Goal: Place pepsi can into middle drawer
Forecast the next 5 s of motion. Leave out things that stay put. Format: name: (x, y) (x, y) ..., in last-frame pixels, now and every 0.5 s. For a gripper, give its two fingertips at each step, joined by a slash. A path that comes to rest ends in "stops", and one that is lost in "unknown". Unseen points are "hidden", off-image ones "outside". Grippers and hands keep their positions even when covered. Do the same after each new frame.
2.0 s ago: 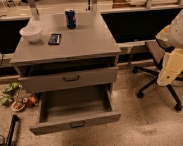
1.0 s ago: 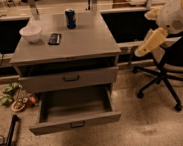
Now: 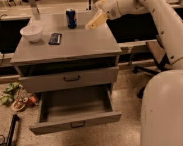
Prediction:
robot gripper: (87, 28)/(96, 4) (83, 27)/(95, 6) (78, 26)/(94, 8) (73, 25)/(92, 9) (70, 23)/(90, 8) (68, 21)/(88, 8) (66, 21)/(87, 10) (65, 21)/(86, 11) (65, 22)/(87, 12) (64, 22)/(86, 12) (61, 21)/(83, 12)

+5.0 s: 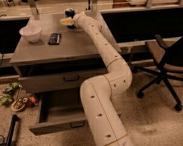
blue Pepsi can: (71, 19) (71, 18) (71, 17) (70, 16) (67, 16) (67, 17) (68, 17) (68, 18) (66, 19) stops
robot gripper: (61, 21)/(83, 12) (64, 19)/(77, 14) (65, 17)/(75, 13) (64, 17)/(74, 12) (61, 17)/(71, 12) (60, 18)/(71, 13) (61, 18)/(71, 13) (60, 19)/(71, 13) (59, 19)/(70, 14) stops

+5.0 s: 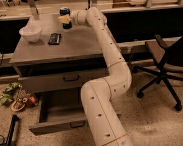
blue Pepsi can: (66, 18) (69, 14) (72, 11) (73, 10) (73, 14) (73, 19) (71, 25) (71, 25) (72, 24) (72, 27) (72, 28)
robot gripper: (59, 19)/(69, 13) (62, 15)/(72, 10) (64, 11)/(75, 6) (66, 10)/(76, 5) (65, 14)/(76, 9) (65, 20)/(76, 14) (63, 26)/(75, 21) (63, 26)/(75, 20) (64, 25)/(78, 19) (60, 25)/(82, 16) (61, 23)/(87, 13)

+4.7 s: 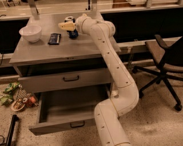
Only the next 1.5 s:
robot gripper: (59, 26)/(84, 15) (62, 22)/(88, 12) (68, 14)/(95, 1) outside

